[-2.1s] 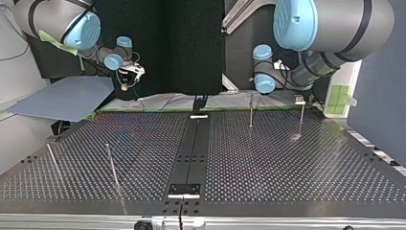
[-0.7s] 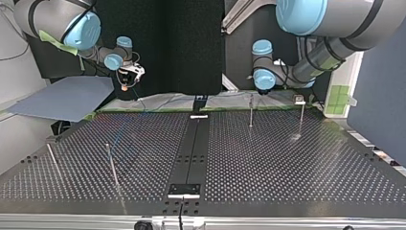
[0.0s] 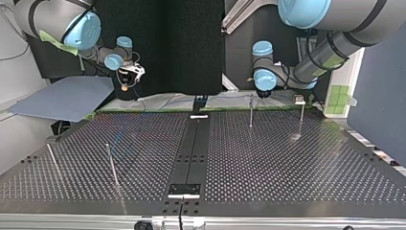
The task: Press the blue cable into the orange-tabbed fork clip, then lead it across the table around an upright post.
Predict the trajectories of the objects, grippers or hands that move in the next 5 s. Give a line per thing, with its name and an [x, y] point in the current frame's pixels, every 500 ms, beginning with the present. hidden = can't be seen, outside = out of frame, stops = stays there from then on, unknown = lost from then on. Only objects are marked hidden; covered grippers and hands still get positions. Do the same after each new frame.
robot's left gripper: [264, 100] [263, 98] [261, 95] [260, 91] [262, 96] [268, 100] [270, 101] [267, 102] [265, 106] [264, 110] [264, 114]

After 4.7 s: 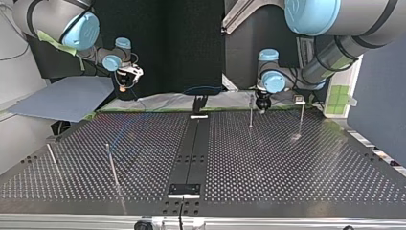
robot's left gripper: [263, 113] [264, 114] [267, 108] [265, 99] [259, 99] [256, 97] [254, 89] [252, 87] [251, 87] [250, 92] [250, 90]

